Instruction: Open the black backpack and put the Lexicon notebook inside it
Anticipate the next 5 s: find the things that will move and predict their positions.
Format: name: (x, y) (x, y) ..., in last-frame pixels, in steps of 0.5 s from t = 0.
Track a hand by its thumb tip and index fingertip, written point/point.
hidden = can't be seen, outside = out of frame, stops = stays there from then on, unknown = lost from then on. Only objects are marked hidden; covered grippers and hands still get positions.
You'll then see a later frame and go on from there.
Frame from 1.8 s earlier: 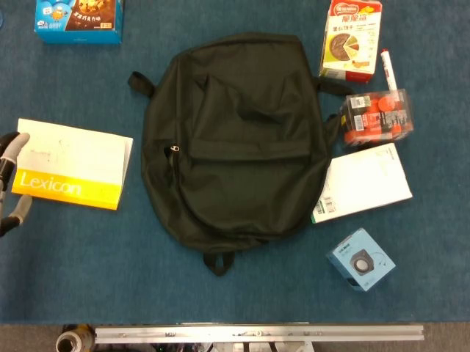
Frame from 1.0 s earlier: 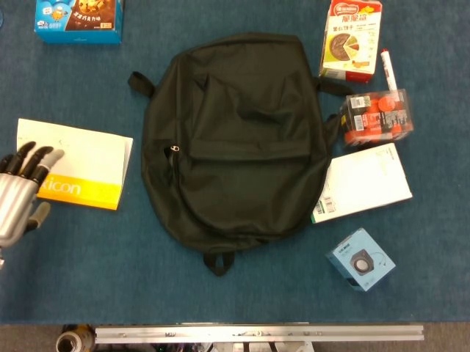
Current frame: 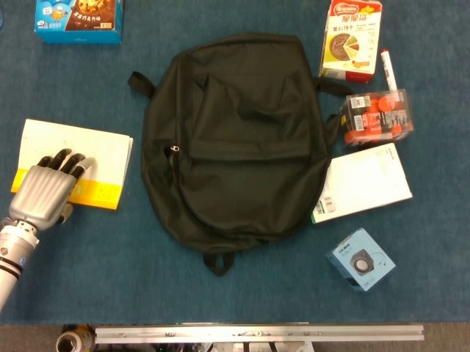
white and yellow Lexicon notebook: (72, 164) (72, 164) (73, 159) (74, 148) (72, 139) (68, 135) (63, 133) (57, 132) (49, 138) (40, 149) (34, 156)
left robot hand: (69, 208)/(92, 161) (71, 206)/(93, 160) (74, 199)/(93, 159) (78, 186)/(89, 159) (75, 172)/(83, 158) (71, 164)/(78, 157) (64, 158)/(71, 153) (53, 155)/(60, 150) (42, 165)/(49, 159) (32, 179)/(39, 173) (25, 186)/(32, 180)
right robot hand: outside outside outside outside outside outside outside (463, 169)/(456, 131) (406, 192)/(393, 151) (318, 226)/(295, 183) (279, 240)/(252, 203)

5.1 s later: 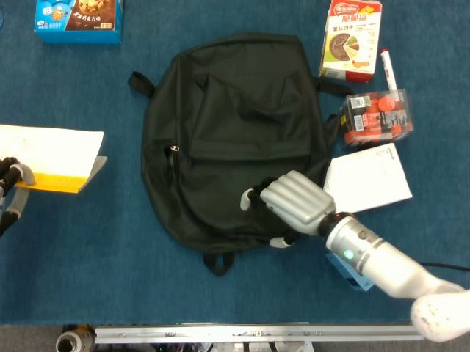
white and yellow Lexicon notebook: (33, 158) (32, 160) (29, 160) (31, 154) (67, 155) (129, 174) (184, 191) (221, 203) (222, 181) (205, 159) (202, 153)
left robot hand: (24, 187)/(31, 181) (23, 188)/(30, 183) (21, 188)/(27, 183) (19, 183)/(26, 177) (48, 186)/(56, 180) (108, 202)/(116, 197) (161, 215)/(169, 212) (196, 222)/(204, 220) (202, 198)/(209, 194) (191, 178)/(199, 173) (197, 177)/(204, 172)
right robot hand: (272, 242)/(245, 207) (269, 241)/(242, 207) (258, 203)/(242, 183) (256, 163)/(245, 150) (263, 106)/(253, 92) (239, 89)/(227, 78) (222, 79)/(210, 68) (217, 82)/(204, 71) (228, 87)/(215, 76) (228, 83)/(216, 72) (222, 82)/(210, 69)

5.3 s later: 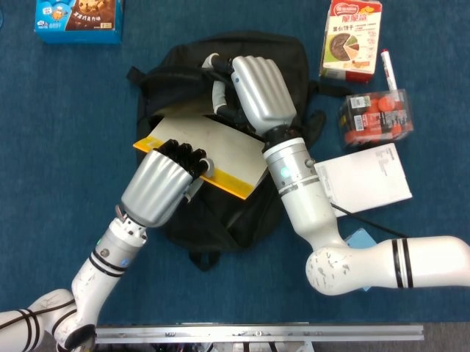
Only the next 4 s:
white and yellow Lexicon notebook: (203, 152) (213, 152) (217, 145) (216, 147) (213, 154) (213, 156) stops
left robot hand: (203, 178)/(209, 173) (214, 176)/(220, 171) (218, 169)/(224, 164) (212, 175)/(229, 146) (187, 180)/(210, 127) (132, 176)/(149, 114) (81, 172)/(89, 104) (53, 171)/(53, 99) (32, 169)/(25, 95)
right robot hand: (218, 81)/(206, 67) (216, 83)/(203, 69) (219, 81)/(206, 67) (222, 79)/(210, 64) (227, 79)/(215, 64) (231, 90)/(216, 76) (227, 136)/(207, 86) (269, 140)/(249, 82) (344, 105)/(325, 73)

